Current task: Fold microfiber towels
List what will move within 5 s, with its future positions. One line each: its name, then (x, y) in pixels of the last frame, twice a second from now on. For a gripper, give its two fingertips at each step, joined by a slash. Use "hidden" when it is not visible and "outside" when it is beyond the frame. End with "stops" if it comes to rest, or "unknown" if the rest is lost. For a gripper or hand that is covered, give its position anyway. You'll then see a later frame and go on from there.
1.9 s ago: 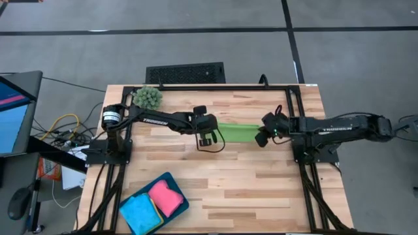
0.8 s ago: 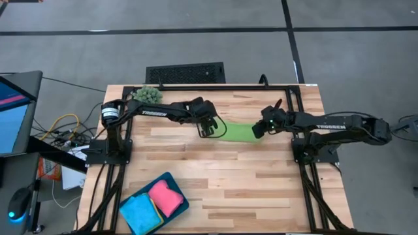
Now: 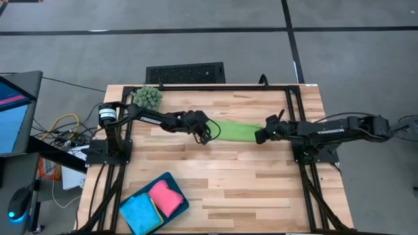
green microfiber towel: (233, 131) (233, 131) (233, 131) (234, 134) (235, 145) (234, 156) stops
robot's left gripper: (208, 128)/(208, 128) (207, 128)/(208, 128) (209, 124)/(209, 125) (209, 129)/(209, 129) (210, 153)/(211, 154) (214, 163)/(215, 164) (209, 155)/(209, 155) (230, 148)/(230, 148) (232, 150)/(232, 150) (229, 150)/(229, 150) (228, 149)/(228, 149)
robot's right gripper: (259, 132)/(262, 131) (253, 127)/(256, 126) (257, 126)/(260, 125) (256, 124)/(259, 123) (248, 142)/(251, 140) (242, 153)/(244, 151) (242, 155)/(244, 153) (239, 151)/(241, 150) (249, 153)/(251, 152) (255, 151)/(259, 150) (256, 142)/(263, 140)

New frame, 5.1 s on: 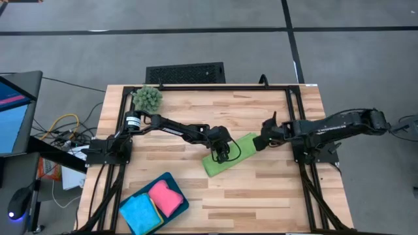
green microfiber towel: (231, 155) (231, 155) (229, 155) (227, 155) (224, 155) (221, 155) (216, 158) (212, 159) stops
robot's left gripper: (228, 149)/(228, 149) (227, 149)/(227, 149) (227, 149)/(227, 149) (227, 148)/(227, 148) (226, 147)/(226, 147) (210, 150)/(210, 150) (196, 162)/(196, 162) (199, 165)/(199, 165) (203, 166)/(203, 166) (203, 167)/(203, 167) (203, 162)/(203, 162)
robot's right gripper: (258, 141)/(265, 137) (256, 144)/(262, 140) (253, 145)/(255, 143) (248, 143)/(248, 142) (241, 149)/(241, 149) (239, 148)/(239, 147) (227, 155)/(227, 154) (215, 160)/(216, 159) (210, 161)/(211, 160) (204, 162)/(208, 158) (220, 158)/(224, 153)

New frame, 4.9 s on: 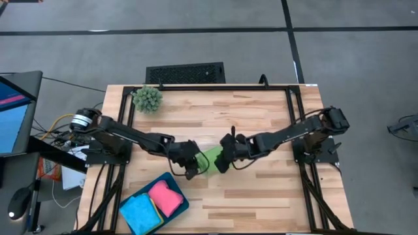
green microfiber towel: (212, 161) (212, 160) (213, 160) (214, 160) (214, 160) (214, 160) (214, 160) (214, 160) (216, 160) (212, 165) (181, 195)
robot's left gripper: (200, 167)/(200, 167) (211, 162)/(211, 162) (203, 164)/(203, 164) (201, 160)/(201, 160) (191, 165)/(195, 167) (197, 157)/(203, 158) (192, 164)/(203, 163) (198, 163)/(208, 162) (204, 160)/(205, 160) (208, 162)/(208, 162) (179, 187)/(179, 187)
robot's right gripper: (217, 156)/(222, 151) (225, 159)/(229, 155) (225, 160)/(229, 156) (228, 159)/(231, 156) (235, 155)/(239, 151) (244, 144)/(248, 141) (245, 145)/(249, 141) (247, 145)/(251, 141) (248, 145)/(251, 141) (252, 144)/(256, 140) (251, 144)/(255, 140)

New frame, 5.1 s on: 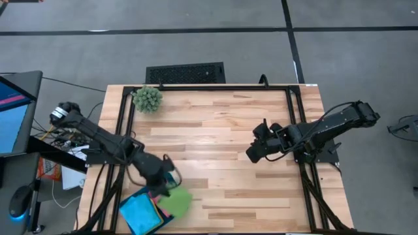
green microfiber towel: (174, 202) (163, 200) stops
robot's left gripper: (171, 194)/(171, 194) (155, 190)/(155, 190) (158, 186)/(158, 189) (155, 176)/(157, 184) (151, 157)/(149, 163) (153, 141)/(147, 150) (154, 148)/(147, 155) (159, 151)/(153, 159) (160, 154)/(156, 163) stops
robot's right gripper: (251, 144)/(255, 140) (251, 143)/(255, 139) (250, 143)/(254, 140) (248, 143)/(252, 139) (254, 113)/(256, 107) (285, 103)/(287, 99) (278, 112)/(281, 108) (266, 123)/(268, 119) stops

